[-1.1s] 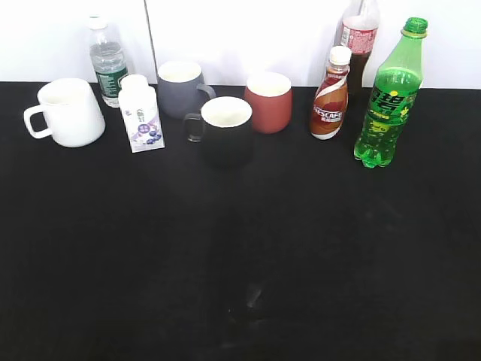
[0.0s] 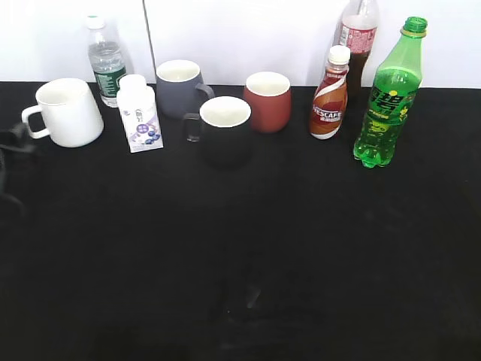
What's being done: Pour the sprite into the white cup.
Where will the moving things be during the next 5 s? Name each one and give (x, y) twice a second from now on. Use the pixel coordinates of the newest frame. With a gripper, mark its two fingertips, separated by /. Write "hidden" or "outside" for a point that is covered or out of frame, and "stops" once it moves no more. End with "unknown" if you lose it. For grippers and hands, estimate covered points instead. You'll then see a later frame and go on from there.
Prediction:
white cup: (68, 113) (68, 113) (63, 111) (83, 126) (130, 139) (147, 143) (153, 144) (168, 163) (169, 166) (167, 164) (165, 162)
green Sprite bottle: (392, 97) (392, 97) (392, 97) (392, 97) (392, 97) (397, 85) (404, 69) (251, 61) (253, 80) (250, 74) (250, 69)
robot's left gripper: outside/(21, 129) (9, 124)/(38, 124) (30, 108)/(34, 108) (11, 95)/(15, 95) (108, 120)/(112, 121) (106, 111)/(111, 112) (121, 115)/(125, 117) (145, 127)/(149, 129) (147, 128)/(151, 130) (142, 125)/(146, 127) (140, 125)/(144, 127)
robot's right gripper: outside outside outside outside (388, 123)/(434, 121) (358, 128)/(394, 125) (367, 101)/(392, 97) (264, 95)/(278, 67) (284, 77)/(287, 48) (294, 60)/(295, 30) (296, 51)/(298, 22)

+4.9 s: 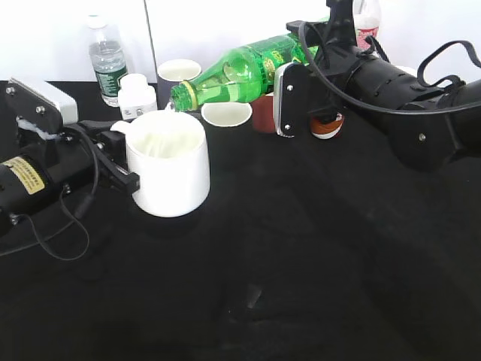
white cup: (165, 162) (153, 156) (94, 126) (34, 96) (44, 101) (57, 108) (65, 112) stops
green Sprite bottle: (250, 69) (253, 65) (268, 46) (283, 27) (346, 38) (410, 49) (442, 63) (400, 86) stops
robot's left gripper: (141, 125)/(144, 127) (140, 125)/(143, 127) (129, 120)/(133, 122) outside (30, 105)/(35, 105) (5, 113)/(25, 112) (76, 90)/(97, 95) (88, 97)/(109, 102) (44, 206)/(75, 217) outside outside
robot's right gripper: (296, 52)/(298, 22) (296, 51)/(298, 21) (269, 54)/(288, 29) (261, 51)/(285, 38) (262, 50)/(286, 38) (262, 49)/(287, 39) (417, 89)/(443, 89) (369, 111)/(402, 109) (412, 183)/(457, 178) outside outside

